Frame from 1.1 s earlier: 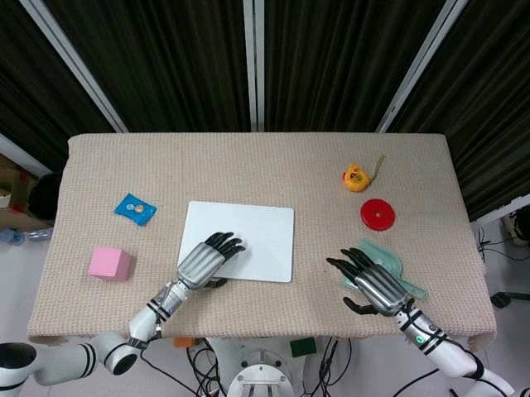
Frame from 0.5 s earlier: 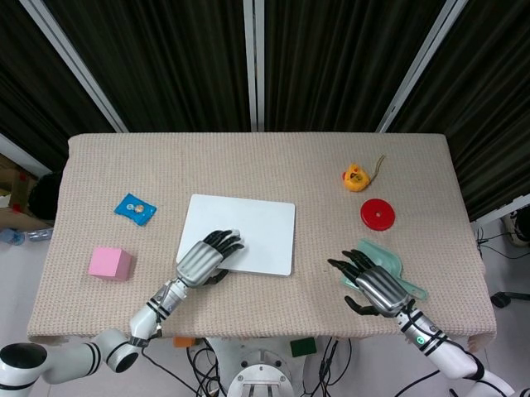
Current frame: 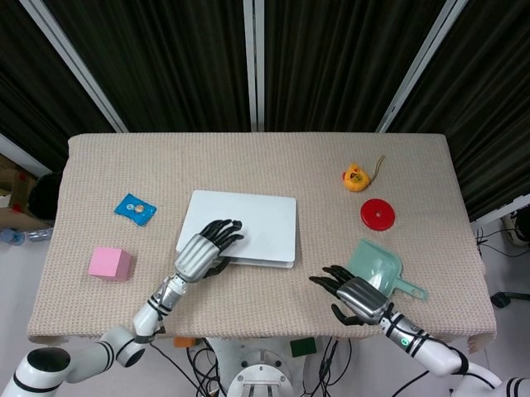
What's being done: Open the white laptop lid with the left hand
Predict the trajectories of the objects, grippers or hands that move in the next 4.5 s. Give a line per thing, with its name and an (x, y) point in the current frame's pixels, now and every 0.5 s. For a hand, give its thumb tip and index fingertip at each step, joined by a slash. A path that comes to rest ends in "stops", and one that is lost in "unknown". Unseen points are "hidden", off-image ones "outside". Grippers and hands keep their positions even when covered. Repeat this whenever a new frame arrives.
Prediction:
white laptop: (238, 229) (239, 227) (239, 226) (239, 225) (242, 219) (245, 213) (247, 203) (249, 195) stops
left robot hand: (229, 258)/(244, 237) (232, 252)/(247, 231) (231, 251)/(246, 230) (234, 247)/(248, 227) (237, 224)/(250, 200) (239, 194)/(254, 169) (238, 161)/(250, 140) (228, 137)/(238, 117) (216, 140)/(224, 117) (184, 162)/(195, 138)
right robot hand: (333, 304)/(309, 278) (319, 297)/(296, 273) (311, 285)/(288, 261) (293, 286)/(269, 265) (289, 284)/(266, 264) (287, 281)/(264, 262) (287, 278)/(264, 259) (287, 276)/(265, 256) (296, 272)/(274, 250) (326, 267)/(305, 239)

